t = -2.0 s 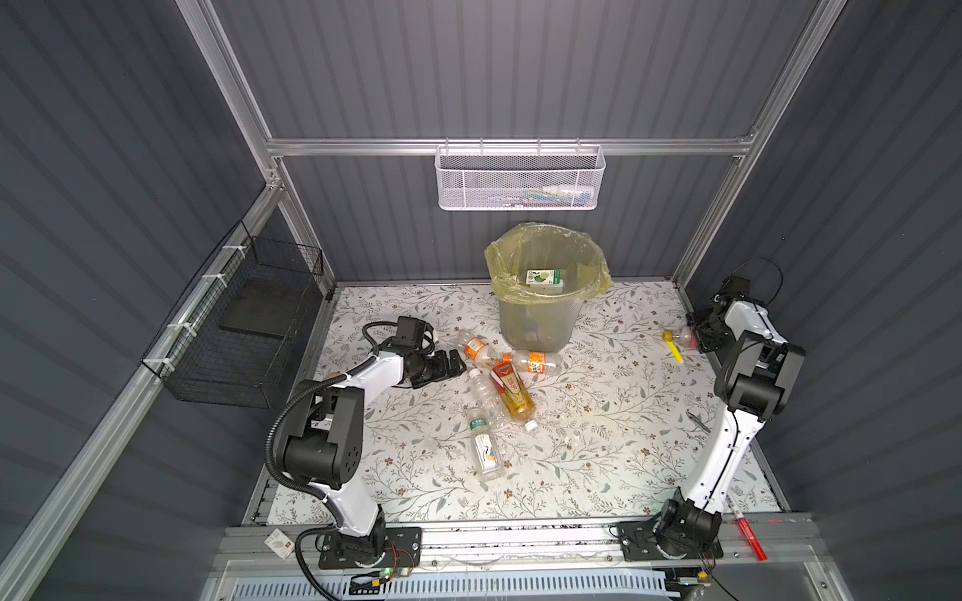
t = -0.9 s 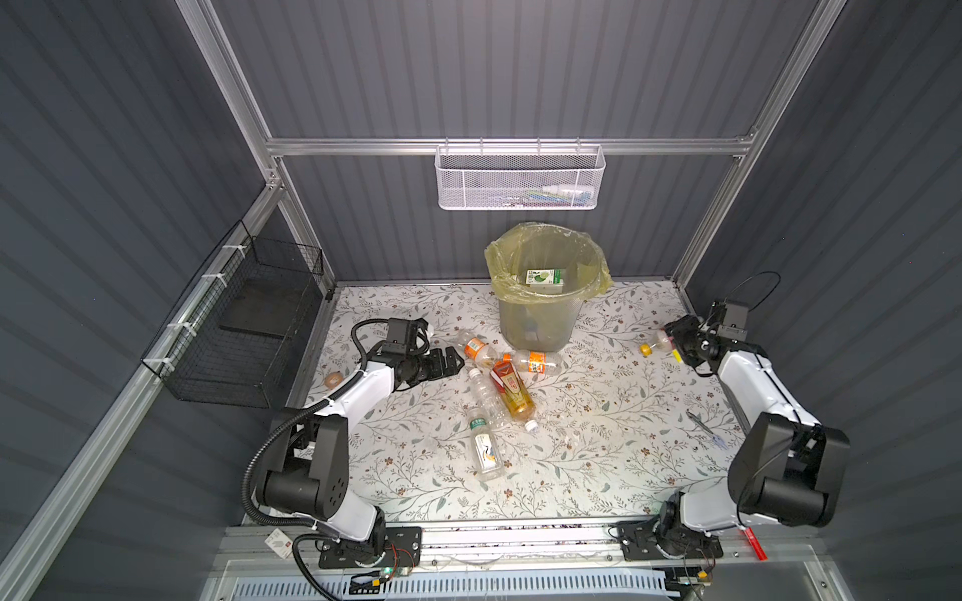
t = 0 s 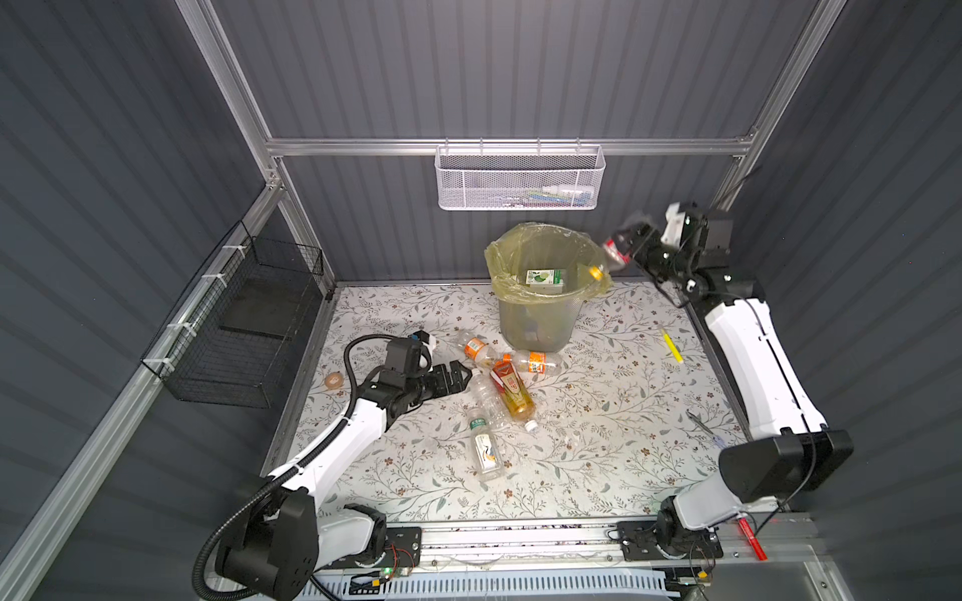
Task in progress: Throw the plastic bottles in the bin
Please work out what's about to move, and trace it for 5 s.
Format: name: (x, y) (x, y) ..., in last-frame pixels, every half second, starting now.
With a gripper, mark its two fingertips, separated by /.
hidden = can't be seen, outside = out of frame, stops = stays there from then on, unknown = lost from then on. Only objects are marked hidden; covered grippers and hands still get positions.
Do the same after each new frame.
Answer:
small bottle with red label and yellow cap: (613, 254) (532, 279) hidden hidden hidden hidden hidden hidden hidden hidden hidden
clear bottle with white label and green neck: (484, 448) (484, 448) (483, 448) (472, 445) (499, 282) (532, 281) hidden hidden hidden hidden hidden
amber bottle with red label: (513, 392) (513, 392) (513, 392) (513, 392) (513, 392) (513, 392) (513, 392) (513, 392) (518, 393) (530, 397) (610, 408)
robot's left gripper: (443, 382)/(473, 374) (459, 431)/(492, 423) (466, 445)/(498, 436) (466, 439)/(487, 433) (492, 274)/(519, 270) (475, 243)/(511, 237) (409, 354)/(441, 341) (419, 372)/(449, 359) (423, 371)/(452, 358) stops
robot's right gripper: (614, 236)/(633, 255) (620, 297)/(644, 322) (634, 348)/(664, 369) (628, 356)/(658, 377) (622, 354)/(648, 376) (612, 365)/(638, 385) (544, 389)/(573, 385) (501, 393)/(529, 383) (504, 397)/(530, 387) (516, 400)/(536, 394) (600, 415)/(619, 425)

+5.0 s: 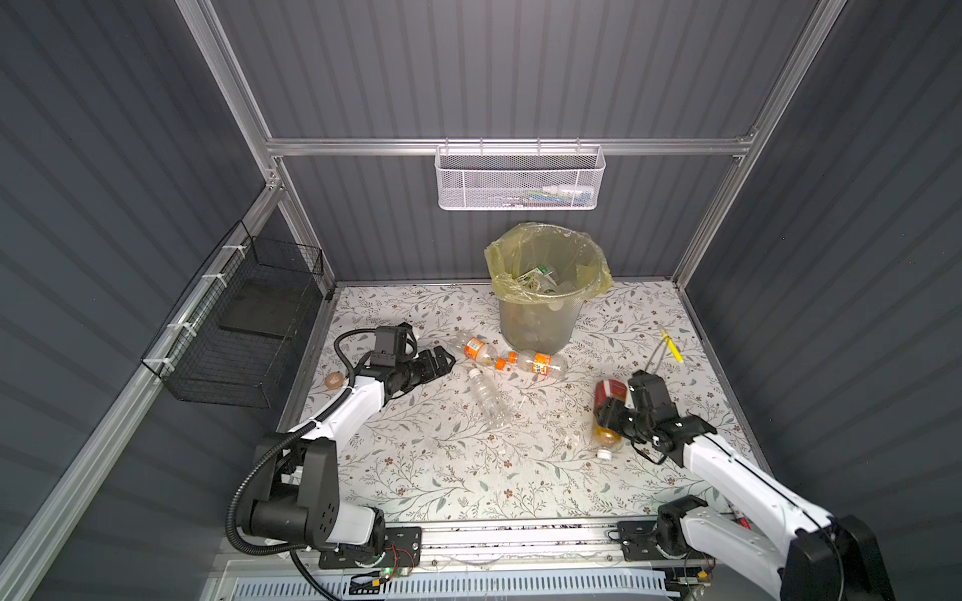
amber bottle with red label: (609, 416) (625, 299) (546, 267) (549, 269) (549, 269) (549, 269) (549, 269) (561, 266) stops
clear bottle with white cap: (486, 395) (486, 395) (486, 395) (486, 395) (484, 397) (481, 379) (525, 240) (535, 272) stops
robot's left gripper: (429, 373)/(457, 361) (453, 377)/(482, 369) (461, 393)/(492, 385) (473, 398)/(501, 390) (478, 399)/(499, 394) (476, 370)/(496, 366) (501, 214)/(537, 210) (409, 285)/(441, 273) (416, 353)/(443, 337) stops
robot's right gripper: (595, 411)/(614, 420) (611, 294)/(630, 308) (614, 267)/(637, 290) (651, 335)/(672, 364) (652, 344)/(672, 374) (645, 354)/(664, 384) (643, 354)/(660, 384) (602, 366)/(628, 383) (543, 372)/(570, 354) (535, 379)/(551, 353) (535, 384)/(546, 364)

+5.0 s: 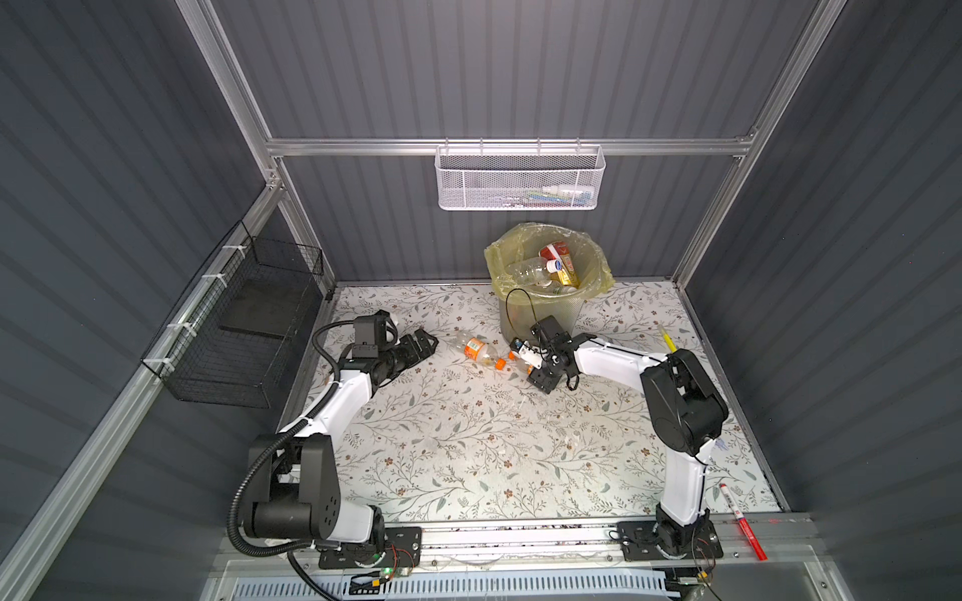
bottle with orange label and cap: (537, 367) (567, 365) (621, 377) (575, 248) (540, 252) (535, 261) stops
bottle with orange label and cap: (478, 350) (478, 350) (478, 350) (478, 350) (478, 350) (478, 350) (478, 350) (473, 354) (457, 353) (495, 267) (523, 252)
robot's left gripper: (413, 357)/(438, 341) (413, 358)/(439, 342) (418, 361)/(443, 344) (436, 375)/(461, 361) (441, 372)/(467, 358) (469, 363)/(493, 348) (472, 358)/(497, 343) (477, 355)/(493, 346) (460, 369)/(475, 361) (474, 203)/(505, 197) (457, 262)/(483, 251)
robot's right gripper: (534, 383)/(546, 363) (550, 384)/(564, 373) (615, 392)/(632, 401) (597, 210)/(625, 220) (618, 297)/(645, 318) (631, 338)/(655, 361) (633, 338)/(654, 362) (634, 340)/(654, 364) (634, 343)/(654, 367) (634, 347)/(652, 371) (631, 353)/(649, 378)

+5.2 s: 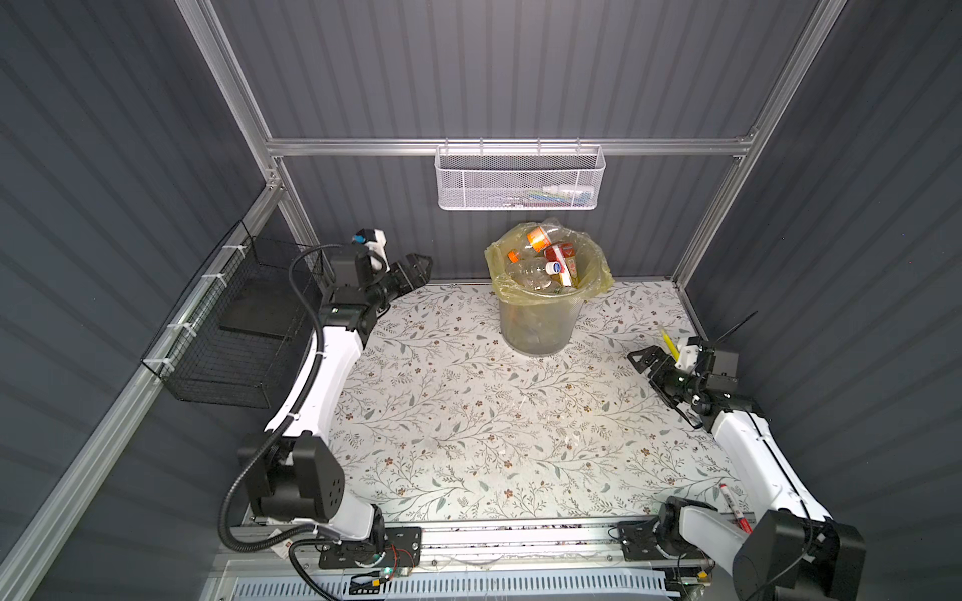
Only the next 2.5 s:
robot's left gripper: (408, 275)/(436, 262) (370, 369)/(404, 356) (359, 379)/(394, 369) (370, 371)/(405, 365) stops
robot's right gripper: (630, 355)/(650, 379) (645, 364)/(676, 383) (653, 366)/(687, 381) (628, 357)/(661, 362) stops

